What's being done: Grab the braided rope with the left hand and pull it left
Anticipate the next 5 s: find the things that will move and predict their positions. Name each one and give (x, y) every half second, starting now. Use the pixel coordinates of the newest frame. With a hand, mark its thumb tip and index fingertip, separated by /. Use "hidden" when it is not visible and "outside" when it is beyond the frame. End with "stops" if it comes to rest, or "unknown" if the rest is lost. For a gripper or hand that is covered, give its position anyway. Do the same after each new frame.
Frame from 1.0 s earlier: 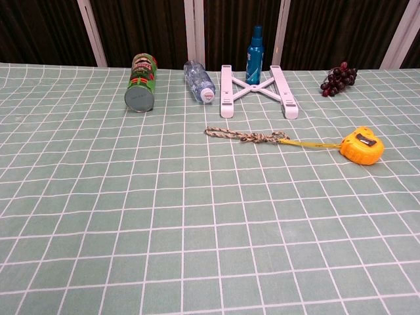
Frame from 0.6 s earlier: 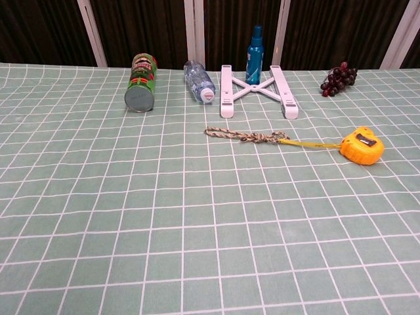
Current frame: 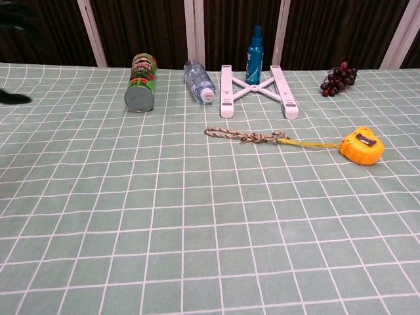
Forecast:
braided rope: (247, 136) (247, 136) (247, 136) (247, 136) (247, 136) (248, 136) (248, 138) (248, 139) (249, 139) (243, 130) (206, 101)
yellow tape measure: (358, 146) (358, 146) (358, 146) (358, 146) (358, 146) (358, 146) (358, 146) (358, 146) (358, 146) (351, 145) (309, 143)
left robot hand: (30, 100)/(49, 50) (154, 96)/(163, 72) (190, 114)/(196, 98) (206, 133)/(214, 119) (216, 140)/(224, 127) (221, 145)/(226, 133) (222, 149)/(226, 137) (223, 149)/(227, 138) (222, 146)/(226, 136) (217, 128)/(221, 121) (176, 95)/(180, 87)

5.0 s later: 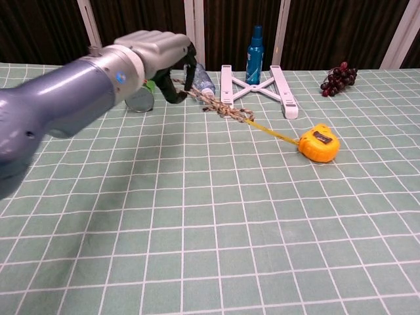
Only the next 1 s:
braided rope: (214, 103) (97, 79) (40, 134)
yellow tape measure: (316, 142) (207, 144) (151, 149)
left robot hand: (184, 96)/(188, 89) (63, 68)/(69, 58) outside

